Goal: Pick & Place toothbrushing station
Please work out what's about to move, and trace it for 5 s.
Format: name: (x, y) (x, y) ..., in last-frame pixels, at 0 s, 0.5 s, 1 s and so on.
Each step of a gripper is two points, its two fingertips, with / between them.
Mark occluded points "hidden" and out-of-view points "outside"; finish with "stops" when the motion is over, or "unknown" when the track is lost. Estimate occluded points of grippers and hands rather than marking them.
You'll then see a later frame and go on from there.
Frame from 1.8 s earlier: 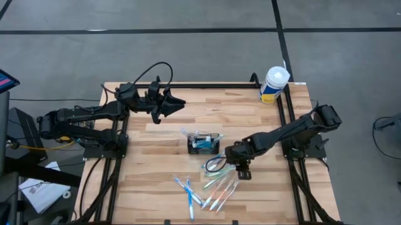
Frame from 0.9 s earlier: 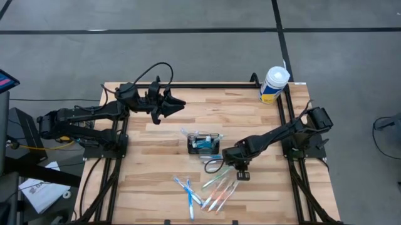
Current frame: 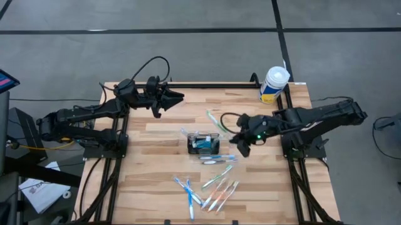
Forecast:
green wrapped toothbrush: (219, 125) (215, 122) (213, 101) (203, 94) (196, 90) (193, 89) (190, 91) (189, 92) (188, 96) (188, 95) (184, 95)
robot's left gripper: (184, 96)/(183, 99) (185, 96)/(185, 99) (189, 98)/(188, 101) (188, 94)/(187, 97) (190, 101)/(187, 104) (191, 103)/(188, 106) (191, 103)/(189, 106) (191, 102)/(189, 105) (191, 97)/(189, 100) (188, 100)/(185, 103) (189, 101)/(185, 104)
robot's right gripper: (230, 141)/(230, 141) (226, 140)/(226, 139) (212, 120)/(213, 120) (198, 114)/(198, 113) (196, 106)/(196, 106) (190, 110)/(190, 110) (189, 112)/(189, 112) (188, 114)/(188, 114) (188, 118)/(188, 117) (188, 114)/(188, 114) (188, 114)/(188, 114)

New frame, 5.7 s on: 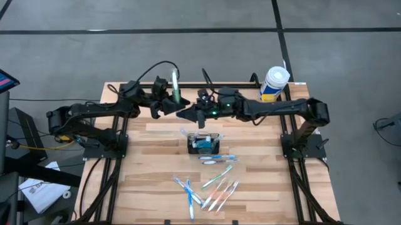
green wrapped toothbrush: (177, 94) (182, 89) (183, 88) (183, 88) (183, 90) (186, 94) (188, 98) (189, 102) (190, 105) (191, 108) (190, 108)
robot's left gripper: (190, 103)/(186, 107) (189, 101)/(185, 105) (189, 102)/(185, 105) (187, 102)/(187, 102) (187, 102)/(187, 102) (187, 100)/(187, 100) (186, 105)/(186, 105) (185, 111)/(185, 111) stops
robot's right gripper: (177, 114)/(177, 114) (185, 107)/(185, 106) (186, 106)/(186, 106) (185, 108)/(185, 108) (184, 109)/(185, 108) (188, 114)/(188, 109) (200, 109)/(200, 102) (193, 113)/(193, 104) (191, 124)/(189, 116) (187, 126)/(185, 116) (183, 118)/(182, 109)

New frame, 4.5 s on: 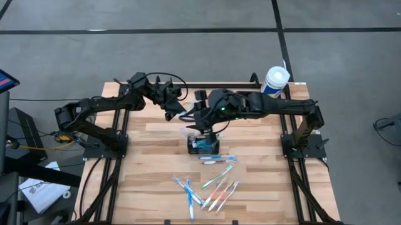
green wrapped toothbrush: (191, 108) (190, 108) (190, 108) (190, 108) (195, 105) (204, 109) (213, 118) (218, 124) (218, 126) (219, 128) (215, 126)
robot's left gripper: (186, 112)/(186, 112) (186, 113)/(185, 113) (185, 113)/(185, 113) (185, 113)/(185, 113) (187, 109)/(186, 108) (184, 96)/(181, 94) (177, 72)/(175, 75) (172, 71)/(170, 75) stops
robot's right gripper: (187, 126)/(185, 116) (183, 118)/(182, 109) (183, 121)/(181, 112) (178, 116)/(178, 113) (181, 113)/(180, 112) (203, 91)/(203, 90) (218, 90)/(218, 90) (217, 112)/(217, 112) (217, 111)/(217, 111) (219, 112)/(219, 112) (215, 109)/(215, 109)

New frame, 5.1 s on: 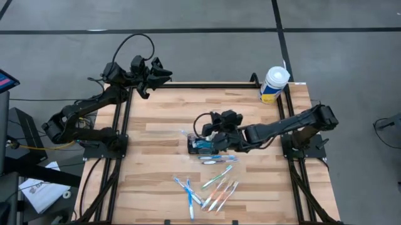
green wrapped toothbrush: (214, 126) (213, 126) (215, 127) (214, 132) stops
robot's left gripper: (172, 73)/(170, 77) (172, 74)/(170, 78) (172, 74)/(170, 78) (174, 75)/(172, 80) (174, 75)/(172, 80) (174, 76)/(172, 81) (174, 77)/(172, 81) (174, 77)/(172, 82) (178, 93)/(175, 97) (191, 123)/(190, 126) (189, 105)/(189, 108)
robot's right gripper: (212, 111)/(212, 111) (210, 111)/(211, 111) (214, 111)/(215, 110) (212, 119)/(212, 119) (212, 119)/(212, 119) (213, 122)/(213, 122) (212, 123)/(216, 122) (209, 121)/(219, 118) (225, 95)/(235, 89) (238, 125)/(246, 119) (230, 168)/(240, 169)

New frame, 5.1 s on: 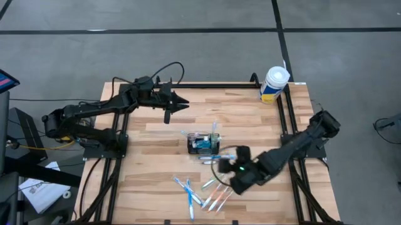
robot's left gripper: (189, 103)/(189, 107) (188, 105)/(188, 109) (188, 106)/(188, 109) (188, 105)/(188, 109) (188, 106)/(188, 110) (189, 102)/(188, 105) (181, 107)/(179, 110) (188, 136)/(187, 139) (187, 148)/(187, 149) (183, 175)/(184, 176) (185, 189)/(190, 187)
robot's right gripper: (221, 165)/(230, 166) (206, 150)/(212, 153) (187, 151)/(192, 151) (194, 156)/(195, 157) (206, 150)/(208, 150) (204, 122)/(208, 119) (221, 111)/(222, 107) (233, 113)/(234, 109) (238, 111)/(239, 106) (238, 110)/(239, 105) (238, 113)/(239, 108)

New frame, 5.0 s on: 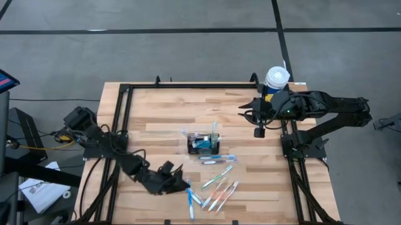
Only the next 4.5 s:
blue wrapped toothbrush: (189, 191) (189, 191) (189, 191) (189, 191) (189, 191) (190, 184) (192, 174) (191, 160) (189, 147) (189, 136)
blue wrapped toothbrush: (190, 199) (190, 199) (190, 199) (190, 199) (190, 199) (190, 196) (190, 191) stops
robot's left gripper: (185, 189)/(190, 187) (185, 187)/(191, 184) (184, 191)/(190, 188) (175, 187)/(182, 185) (177, 183)/(184, 181) (182, 178)/(182, 178) (191, 163)/(191, 163) (181, 131)/(181, 131) (188, 130)/(188, 130) (189, 132)/(189, 132)
robot's right gripper: (238, 113)/(239, 108) (238, 115)/(239, 110) (238, 124)/(239, 119) (238, 131)/(238, 126) (238, 132)/(238, 127) (237, 128)/(237, 123) (235, 120)/(235, 115) (232, 109)/(232, 104) stops

